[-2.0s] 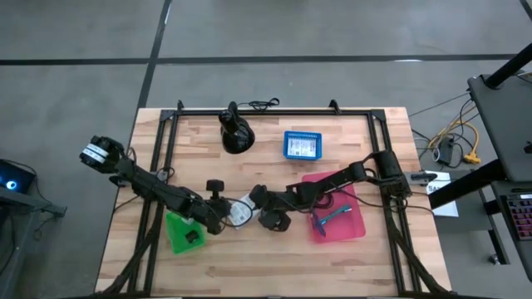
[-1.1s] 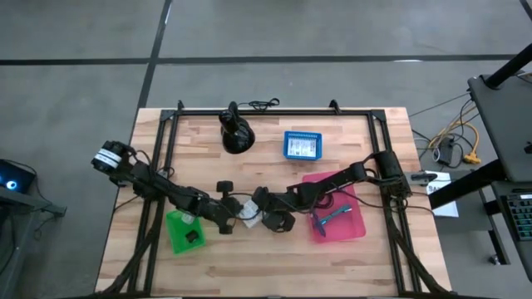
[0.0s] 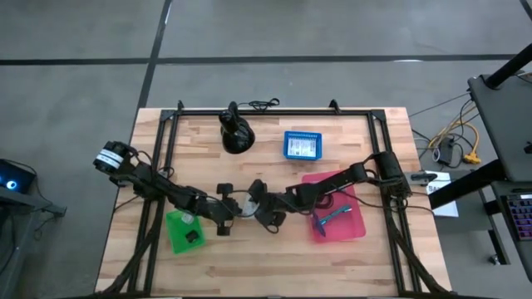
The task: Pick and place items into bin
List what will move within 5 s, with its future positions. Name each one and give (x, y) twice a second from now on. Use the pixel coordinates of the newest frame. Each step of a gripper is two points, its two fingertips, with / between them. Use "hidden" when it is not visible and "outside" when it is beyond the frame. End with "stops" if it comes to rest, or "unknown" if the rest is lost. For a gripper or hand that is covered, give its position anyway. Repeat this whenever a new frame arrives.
white printed paper label: (250, 207) (249, 205) (260, 194) (271, 183) (285, 158) (296, 148) (299, 147) stops
robot's left gripper: (238, 213)/(238, 213) (239, 212)/(239, 212) (240, 211)/(240, 211) (240, 210)/(240, 210) (244, 210)/(244, 210) (244, 208)/(244, 208) stops
robot's right gripper: (254, 206)/(250, 200) (253, 204)/(252, 202) (258, 198)/(257, 197) (274, 184)/(274, 183) (290, 159)/(290, 157) (298, 142)/(298, 141) (302, 143)/(302, 142) (304, 141)/(304, 139) (305, 139)/(305, 134) (302, 138)/(303, 131) (296, 137)/(298, 131)

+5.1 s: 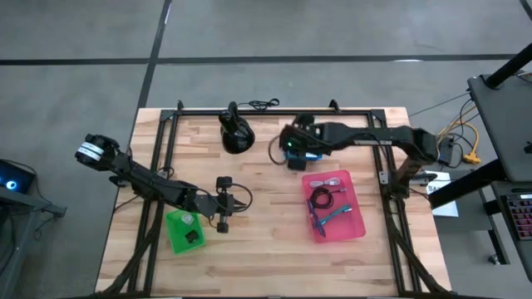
robot's left gripper: (246, 206)/(246, 206) (247, 205)/(247, 205) (247, 205)/(247, 205) (248, 205)/(248, 205) (252, 205)/(252, 205) (248, 171)/(248, 171) (219, 170)/(219, 170) (211, 173)/(211, 173) stops
robot's right gripper: (292, 142)/(293, 136) (298, 178)/(298, 175) (333, 178)/(333, 175) (347, 174)/(347, 172) (338, 181)/(338, 179) (337, 183)/(337, 180) (336, 183)/(336, 181) (336, 181)/(336, 178) (336, 188)/(336, 186) (335, 181)/(335, 178) (334, 181)/(334, 179)

